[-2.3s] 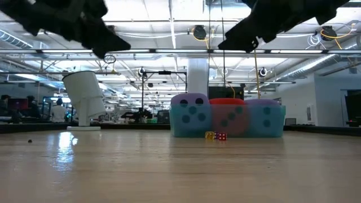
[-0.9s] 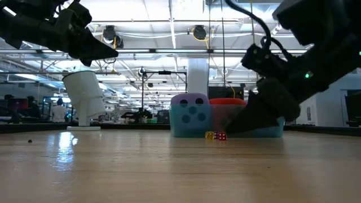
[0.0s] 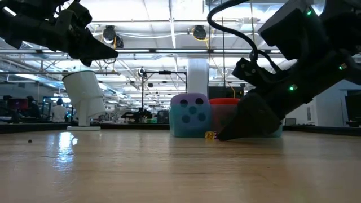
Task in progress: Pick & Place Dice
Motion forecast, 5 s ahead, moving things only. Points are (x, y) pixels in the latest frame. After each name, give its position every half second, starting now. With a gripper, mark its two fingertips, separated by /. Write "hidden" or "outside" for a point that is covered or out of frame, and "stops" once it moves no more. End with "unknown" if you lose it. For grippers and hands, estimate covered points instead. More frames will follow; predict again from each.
small red die: hidden hidden (223, 32) hidden hidden (216, 90) (215, 92) (212, 89) (206, 82) (205, 78) (206, 77)
robot's left gripper: (118, 54)/(118, 54) (118, 54)/(118, 53) (118, 52)/(118, 52) (118, 51)/(118, 51) (119, 49)/(119, 49) (119, 47)/(119, 47) (119, 47)/(119, 47) (119, 47)/(119, 47) (122, 49)/(122, 49) (164, 37)/(164, 37) (198, 48)/(198, 48)
robot's right gripper: (217, 140)/(222, 136) (215, 132)/(216, 132) (215, 64)/(215, 64) (230, 42)/(231, 43) (229, 72)/(229, 73) (216, 90)/(216, 90) (214, 92)/(214, 88) (209, 88)/(204, 75) (205, 86)/(203, 71) (202, 79)/(202, 65) (205, 80)/(205, 66)

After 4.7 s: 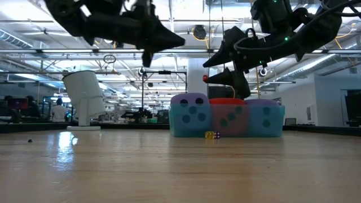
small red die: (205, 77) (206, 76) (205, 74) (205, 72) (204, 70) (213, 79) (222, 87) (231, 96) stops
robot's left gripper: (182, 42)/(182, 41) (204, 49)/(204, 49) (204, 52)/(204, 52) (204, 55)/(204, 55) (204, 61)/(204, 61) (213, 69)/(213, 69) (210, 72)/(210, 72) (170, 24)/(170, 24) (116, 33)/(116, 33) (111, 43)/(111, 42) (112, 42)/(111, 41)
robot's right gripper: (204, 80)/(204, 66) (205, 79)/(205, 65) (205, 80)/(205, 66) (203, 75)/(204, 62) (203, 73)/(204, 60) (205, 76)/(206, 63) (207, 77)/(208, 63) (213, 51)/(217, 42) (230, 47)/(232, 47) (228, 43)/(228, 43) (228, 77)/(228, 77)

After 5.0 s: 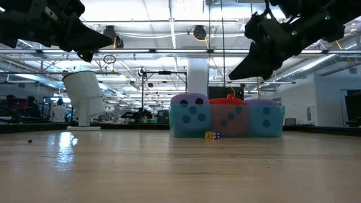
translucent teal bin: (227, 121) (227, 121) (227, 121) (227, 121) (227, 121) (227, 121) (227, 121) (227, 121) (223, 121) (219, 121) (218, 121)
robot's right gripper: (228, 77)/(228, 77) (227, 97)/(227, 97) (223, 96)/(223, 96) (215, 76)/(215, 76) (224, 66)/(224, 66) (214, 103)/(214, 103) (214, 112)/(217, 112) (213, 140)/(220, 138) (212, 137)/(218, 133) (212, 144)/(216, 140) (215, 145)/(216, 144)

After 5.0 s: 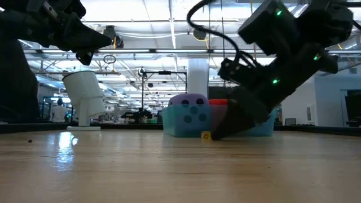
robot's left gripper: (111, 42)/(110, 41) (111, 42)/(110, 40) (114, 27)/(113, 26) (120, 43)/(120, 42) (135, 55)/(135, 54) (169, 28)/(169, 28) (192, 45)/(192, 45) (198, 50)/(198, 49) (197, 49)/(197, 49) (196, 46)/(196, 46) (165, 33)/(165, 33)
robot's right gripper: (215, 145)/(216, 144) (209, 74)/(209, 75) (212, 45)/(213, 45) (207, 57)/(207, 56) (203, 74)/(203, 72) (200, 68)/(200, 66) (200, 70)/(200, 67) (202, 76)/(201, 71) (202, 82)/(202, 72) (202, 79)/(202, 70) (219, 33)/(219, 35)

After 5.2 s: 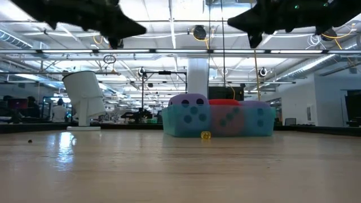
small yellow die: (206, 135) (206, 135) (206, 135) (206, 135) (206, 135) hidden hidden hidden hidden hidden (209, 48)
robot's left gripper: (148, 30)/(148, 30) (121, 40)/(121, 40) (119, 39)/(118, 39) (119, 39)/(119, 38) (119, 36)/(119, 35) stops
robot's right gripper: (227, 22)/(227, 23) (228, 47)/(228, 47) (234, 80)/(234, 81) (235, 110)/(235, 110) (200, 134)/(212, 136) (200, 143)/(212, 142) (204, 145)/(214, 143) (207, 147)/(210, 146) (194, 48)/(194, 48) (212, 12)/(211, 11) (208, 47)/(208, 46)

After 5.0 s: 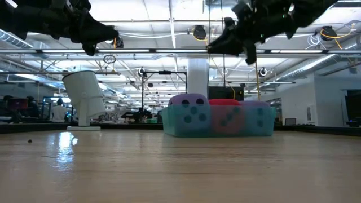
small yellow die: (209, 48) (206, 59) (204, 71) hidden hidden hidden hidden hidden hidden hidden hidden
robot's left gripper: (118, 34)/(118, 34) (131, 56)/(131, 56) (177, 52)/(177, 52) (200, 54)/(200, 54) (201, 61)/(201, 61) (155, 36)/(155, 36) (130, 27)/(130, 27) (115, 30)/(115, 30) (100, 44)/(100, 44) (94, 57)/(94, 57) (95, 61)/(95, 61)
robot's right gripper: (208, 47)/(208, 46) (206, 70)/(205, 67) (202, 74)/(201, 71) (204, 85)/(202, 76) (202, 82)/(202, 72) (221, 22)/(221, 24) (248, 31)/(248, 31) (260, 60)/(260, 60) (264, 58)/(264, 58) (269, 73)/(269, 73) (269, 76)/(269, 76)

